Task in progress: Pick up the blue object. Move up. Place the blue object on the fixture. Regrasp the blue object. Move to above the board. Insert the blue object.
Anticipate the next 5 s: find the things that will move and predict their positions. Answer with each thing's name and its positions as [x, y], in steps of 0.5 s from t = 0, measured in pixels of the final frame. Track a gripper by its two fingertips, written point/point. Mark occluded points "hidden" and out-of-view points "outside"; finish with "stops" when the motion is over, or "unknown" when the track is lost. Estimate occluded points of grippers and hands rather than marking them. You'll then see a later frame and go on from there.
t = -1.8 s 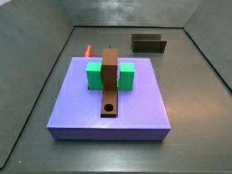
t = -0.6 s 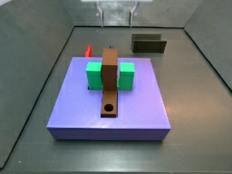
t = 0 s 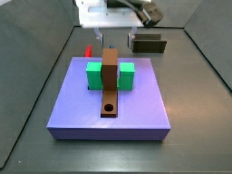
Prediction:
blue peg: [112, 53] [112, 53] [112, 53] [112, 53] [112, 53] [112, 53] [113, 53] [113, 46] [121, 39] [133, 35] [143, 31]
gripper: [128, 46]/[103, 47] [125, 60]/[101, 60] [124, 61]/[101, 61] [125, 60]/[101, 61] [118, 61]/[107, 61] [118, 61]/[107, 62] [118, 62]/[108, 62] [119, 50]/[108, 50] [126, 40]/[115, 41] [140, 35]/[128, 36] [151, 29]/[139, 31]

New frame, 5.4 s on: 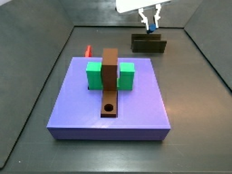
blue peg: [151, 29] [155, 31] [149, 33] [150, 36] stops
gripper: [158, 27]/[147, 30] [163, 26]/[152, 30] [154, 30]/[144, 34] [155, 33]/[145, 36] [155, 35]/[145, 38] [160, 33]/[138, 39] [165, 25]/[142, 31] [168, 25]/[145, 30] [169, 25]/[145, 27] [168, 22]/[144, 24] [164, 28]/[140, 30]

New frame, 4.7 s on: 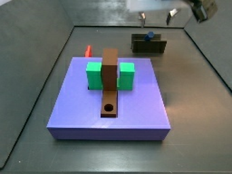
gripper: [167, 23]/[143, 25] [162, 30]/[139, 33] [160, 31]/[137, 35] [159, 33]/[136, 37] [158, 35]/[135, 39] [158, 35]/[135, 40] [151, 37]/[141, 39] [151, 38]/[141, 40] [153, 36]/[142, 38] [155, 29]/[145, 32] outside

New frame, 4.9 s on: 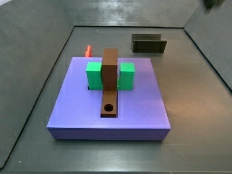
blue peg: hidden hidden hidden hidden hidden [109, 4] [109, 21] [109, 50] [109, 75] [110, 86] [110, 89]
gripper: outside outside outside outside outside outside [125, 1]/outside [123, 41]/[95, 40] [121, 69]/[97, 68] [122, 80]/[98, 79] [121, 83]/[98, 83]

